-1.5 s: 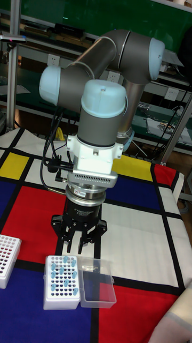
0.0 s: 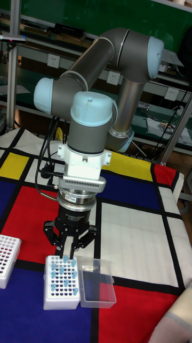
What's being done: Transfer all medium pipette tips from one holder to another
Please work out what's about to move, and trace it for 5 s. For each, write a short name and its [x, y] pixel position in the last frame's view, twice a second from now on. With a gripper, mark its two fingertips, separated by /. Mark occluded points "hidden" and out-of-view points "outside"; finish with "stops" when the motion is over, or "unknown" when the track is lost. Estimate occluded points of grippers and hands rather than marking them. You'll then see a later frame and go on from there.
blue pipette tip: [65, 263] [65, 263] [65, 263] [65, 263] [65, 263] [65, 262] [64, 261] [64, 260] [63, 256] [63, 250] [63, 246]
black two-finger gripper: [61, 258]/[71, 259] [61, 259]/[71, 260] [61, 259]/[70, 260] [61, 260]/[69, 261] [61, 261]/[68, 261] [62, 260]/[68, 261] [62, 259]/[67, 260] [61, 257]/[66, 258] [61, 254]/[66, 255] [61, 247]/[67, 248] [62, 241]/[67, 242]

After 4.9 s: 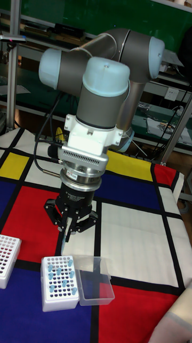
blue pipette tip: [63, 246] [51, 240] [35, 233] [19, 226] [17, 226] [14, 226] [11, 226] [11, 226] [12, 226] [12, 226] [13, 226]
black two-finger gripper: [62, 241]/[67, 242] [49, 235]/[54, 236] [32, 228]/[38, 229] [16, 222]/[22, 222] [14, 222]/[19, 222] [11, 222]/[16, 222] [8, 222]/[13, 222] [8, 221]/[13, 222] [9, 221]/[14, 221] [9, 221]/[15, 221] [10, 221]/[16, 222]

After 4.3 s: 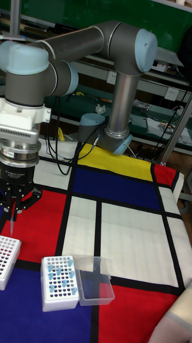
blue pipette tip: [12, 225] [13, 226] [12, 227] [11, 230] [11, 232] [11, 235] [11, 237] [11, 239] [11, 241] stops
black two-finger gripper: [9, 220]/[14, 221] [10, 221]/[15, 222] [10, 222]/[15, 223] [9, 224]/[14, 225] [8, 227]/[15, 227] [8, 229]/[16, 229] [9, 231]/[18, 232] [16, 233]/[25, 234] [23, 236]/[32, 236] [39, 243]/[48, 244] [59, 253]/[68, 254]

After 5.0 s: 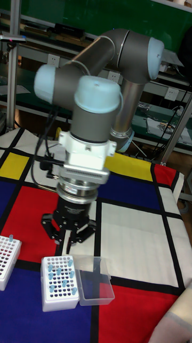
blue pipette tip: [70, 266] [70, 266] [70, 266] [70, 266] [70, 266] [70, 266] [70, 266] [69, 266] [69, 266] [69, 266] [68, 262]
black two-finger gripper: [59, 253]/[68, 254] [67, 261]/[77, 263] [70, 265]/[80, 267] [69, 266]/[79, 267] [68, 265]/[77, 266] [67, 264]/[76, 265] [66, 263]/[74, 264] [66, 263]/[73, 264] [67, 262]/[73, 263] [68, 262]/[72, 263] [67, 257]/[72, 258]

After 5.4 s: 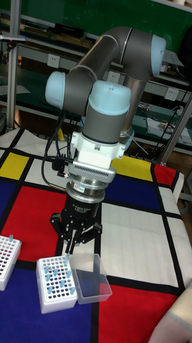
blue pipette tip: [67, 259] [57, 253] [47, 246] [37, 240] [17, 236] hidden hidden hidden hidden hidden hidden
black two-finger gripper: [67, 253]/[71, 254] [57, 246]/[61, 247] [47, 239]/[52, 240] [37, 232]/[42, 233] [16, 228]/[21, 229] [10, 226]/[13, 227] [4, 225]/[5, 225] [0, 223]/[0, 223] stops

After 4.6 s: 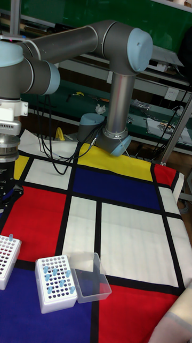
blue pipette tip: [11, 241] [11, 241] [11, 241] [12, 241] [14, 240] [15, 239] [16, 238] stops
blue pipette tip: hidden hidden hidden hidden hidden hidden [1, 228] [2, 229] [2, 230] [2, 233] [2, 235]
white tip holder: [4, 260] [4, 260] [4, 260] [4, 260] [5, 258] [6, 257] stops
black two-finger gripper: [0, 222]/[0, 222] [0, 222]/[0, 223] [0, 224]/[0, 224] [0, 224]/[0, 224] [0, 223]/[1, 223] [0, 222]/[2, 222] [0, 222]/[3, 222] [0, 222]/[5, 222] stops

